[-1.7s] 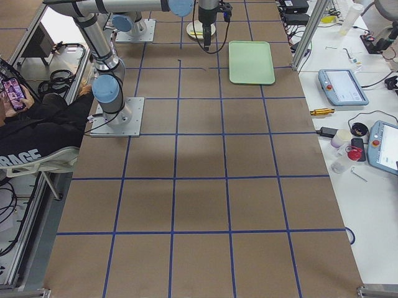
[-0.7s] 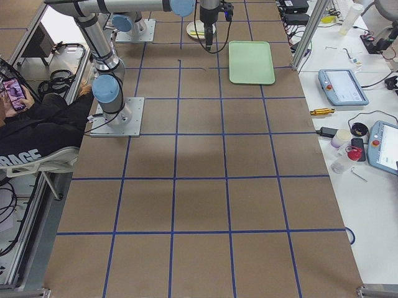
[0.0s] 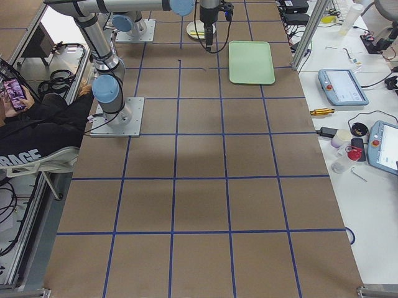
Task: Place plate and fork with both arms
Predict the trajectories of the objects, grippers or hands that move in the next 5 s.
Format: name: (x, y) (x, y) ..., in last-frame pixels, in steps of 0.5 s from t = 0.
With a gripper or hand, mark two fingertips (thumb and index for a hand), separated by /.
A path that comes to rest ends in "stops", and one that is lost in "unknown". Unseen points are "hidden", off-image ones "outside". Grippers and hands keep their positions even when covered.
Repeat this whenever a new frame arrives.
white round plate: (201, 29) (201, 29) (201, 29) (201, 29) (201, 29) (201, 29) (200, 30) (210, 29) (227, 26) (244, 42) (250, 55)
yellow plastic fork: (199, 33) (199, 33) (199, 33) (199, 33) (199, 33) (199, 33) (199, 33) (208, 33) (224, 29) (242, 47) (248, 59)
pale green spoon: (200, 29) (200, 29) (200, 29) (200, 29) (200, 29) (200, 29) (200, 30) (208, 29) (226, 26) (242, 43) (248, 55)
robot's left gripper: outside/(211, 1) outside/(211, 1) outside outside/(204, 2) (198, 10)/(199, 16) (196, 19)/(197, 23) (197, 23)/(197, 24) (204, 20)/(204, 20) (221, 19)/(221, 19) (240, 35)/(240, 35) (244, 46)/(245, 46)

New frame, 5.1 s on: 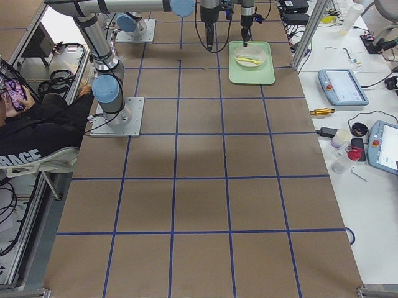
robot's left gripper: (245, 46)/(245, 46) (239, 31)/(242, 35) (220, 2)/(223, 8) outside/(204, 5) stops
robot's right gripper: (209, 38)/(210, 50) (209, 39)/(210, 50) (209, 39)/(210, 50) (209, 39)/(210, 50) (228, 39)/(229, 49) (250, 47)/(248, 56) (247, 54)/(246, 63) (246, 57)/(245, 63) (247, 58)/(246, 63) (246, 59)/(246, 63) (245, 61)/(245, 63)

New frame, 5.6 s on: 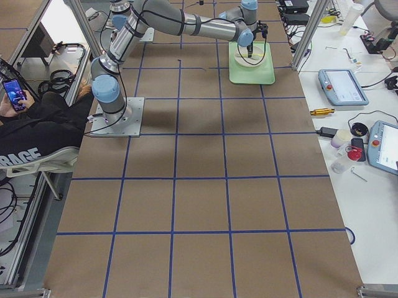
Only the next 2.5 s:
yellow plastic fork: (251, 57) (249, 66) (248, 74) stops
smartphone: (15, 95) (16, 95) (18, 93) (21, 86) (26, 70) (32, 55)
hand on the left: (6, 94)/(5, 91) (6, 95)/(5, 91) (8, 94)/(7, 89) (13, 88)/(11, 84) outside outside
hand on the right: (19, 102)/(24, 90) (20, 102)/(25, 90) (22, 99)/(27, 89) (28, 88)/(30, 82) outside outside
robot's right gripper: (249, 56)/(249, 58) (246, 69)/(247, 71) (245, 71)/(246, 74) (241, 56)/(244, 66) (222, 39)/(225, 50) (210, 36)/(213, 47)

